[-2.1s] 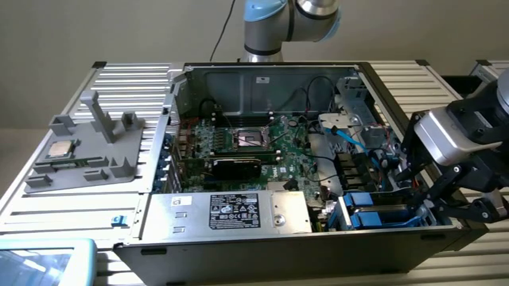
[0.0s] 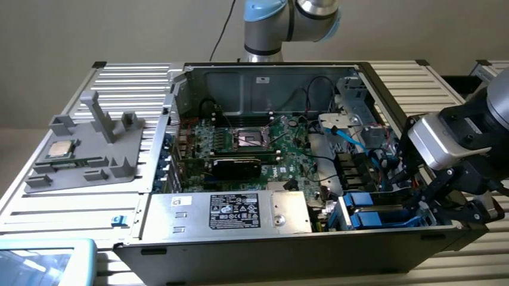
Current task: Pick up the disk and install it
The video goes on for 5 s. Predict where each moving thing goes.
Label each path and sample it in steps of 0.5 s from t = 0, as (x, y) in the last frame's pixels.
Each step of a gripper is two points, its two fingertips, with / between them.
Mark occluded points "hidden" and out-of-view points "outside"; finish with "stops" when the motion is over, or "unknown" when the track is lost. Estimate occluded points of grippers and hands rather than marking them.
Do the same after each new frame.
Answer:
gripper: (400, 180)/(412, 201) (400, 181)/(411, 200) (403, 188)/(406, 192) (403, 188)/(406, 192) (406, 184)/(409, 188) (409, 182)/(412, 186) stops

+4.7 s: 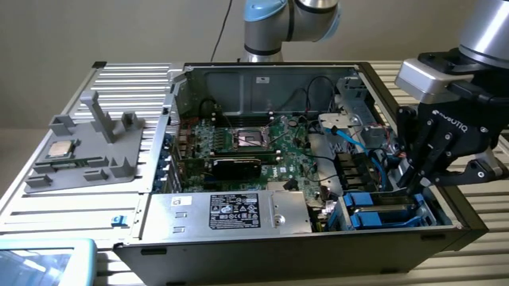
gripper: (410, 184)/(414, 188) (407, 179)/(410, 182) (401, 177)/(404, 181) (398, 177)/(402, 181) (398, 177)/(402, 181) (398, 177)/(402, 181) (398, 177)/(402, 181) (397, 177)/(400, 181) stops

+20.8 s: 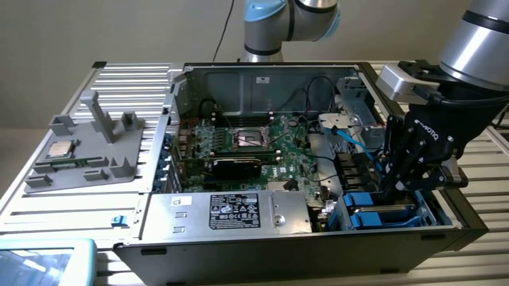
gripper: (389, 189)/(392, 193) (389, 189)/(392, 193) (390, 189)/(392, 193) (389, 189)/(392, 193) (390, 190)/(392, 193) (389, 190)/(392, 194) (389, 190)/(392, 194) (389, 190)/(392, 194) (388, 186)/(395, 197) (394, 179)/(402, 191) (402, 174)/(411, 185)

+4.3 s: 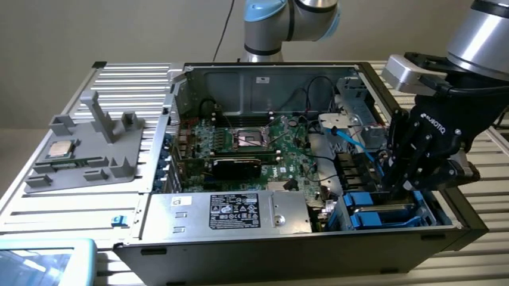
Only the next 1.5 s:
gripper: (391, 183)/(399, 194) (399, 176)/(407, 187) (405, 170)/(414, 182) (410, 166)/(420, 177)

